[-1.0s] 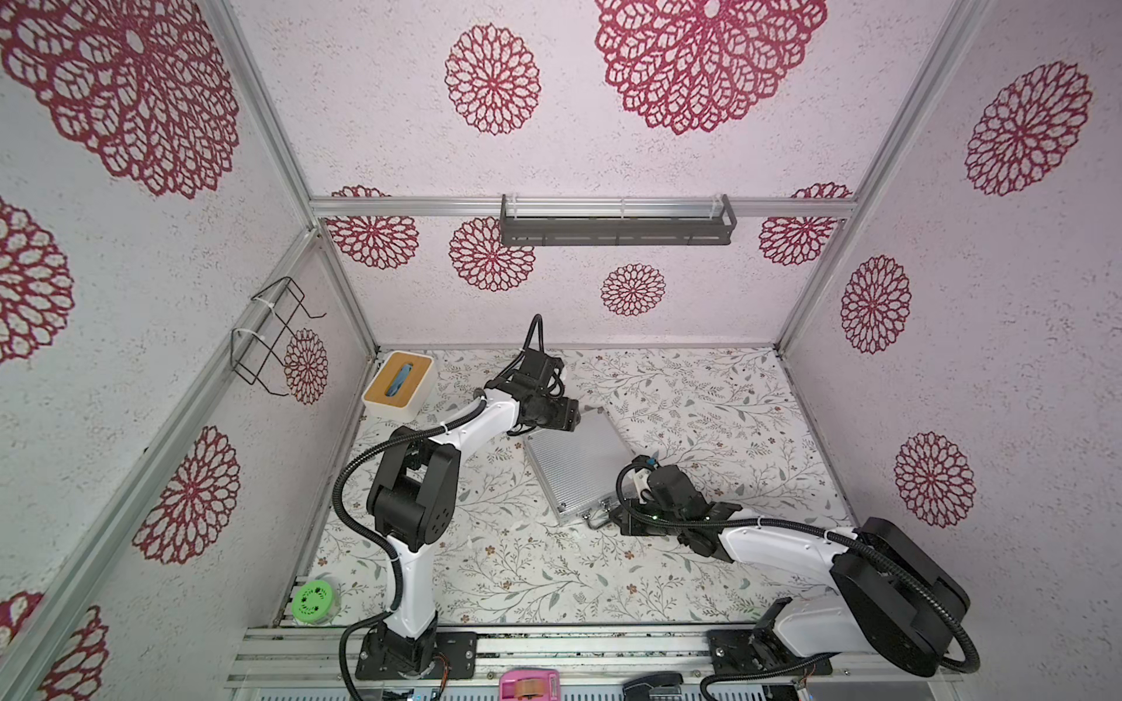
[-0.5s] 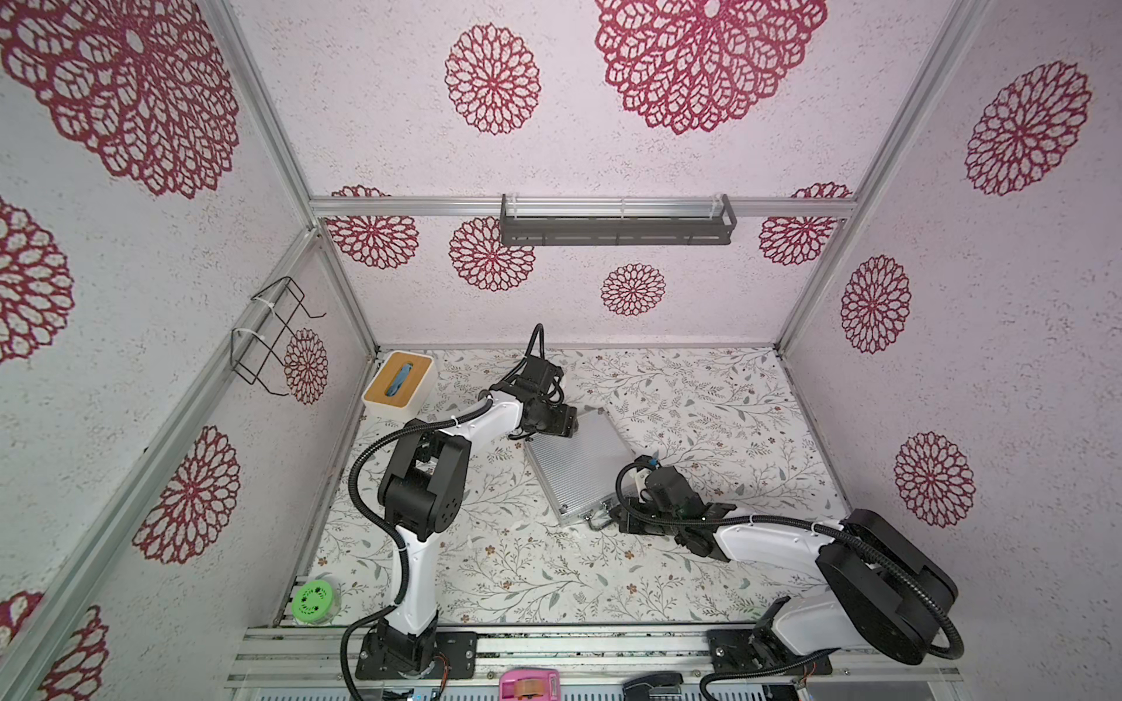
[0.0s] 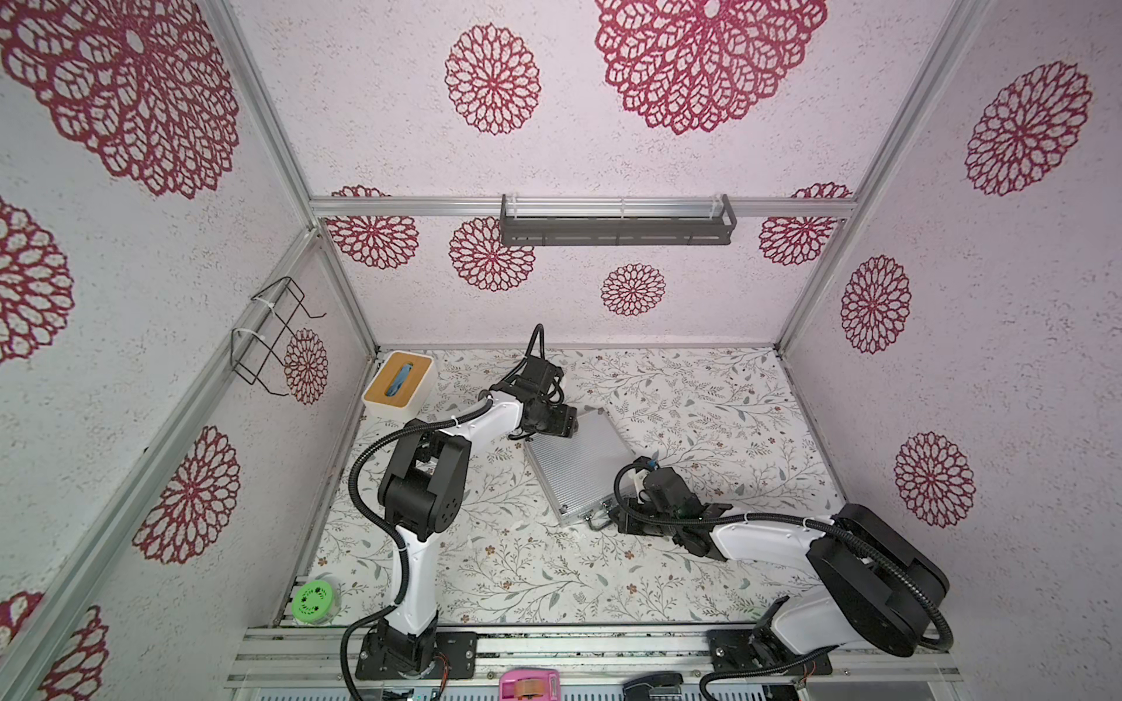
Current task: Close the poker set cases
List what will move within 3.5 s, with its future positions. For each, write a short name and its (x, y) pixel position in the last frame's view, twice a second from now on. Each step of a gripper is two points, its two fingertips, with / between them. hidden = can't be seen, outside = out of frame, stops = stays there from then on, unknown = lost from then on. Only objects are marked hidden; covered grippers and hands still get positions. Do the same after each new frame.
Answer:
robot's left gripper: (551, 426)/(578, 428) (551, 426)/(578, 429) (552, 426)/(578, 429) (549, 425)/(577, 428) (515, 405)/(556, 408) (445, 448)/(488, 443) (418, 426)/(463, 417) (387, 449)/(431, 438)
robot's right gripper: (610, 515)/(612, 516) (608, 515)/(610, 516) (603, 513)/(608, 514) (612, 509)/(626, 511) (634, 476)/(671, 477) (689, 440)/(733, 442) (718, 445)/(764, 450) (715, 447)/(760, 450)

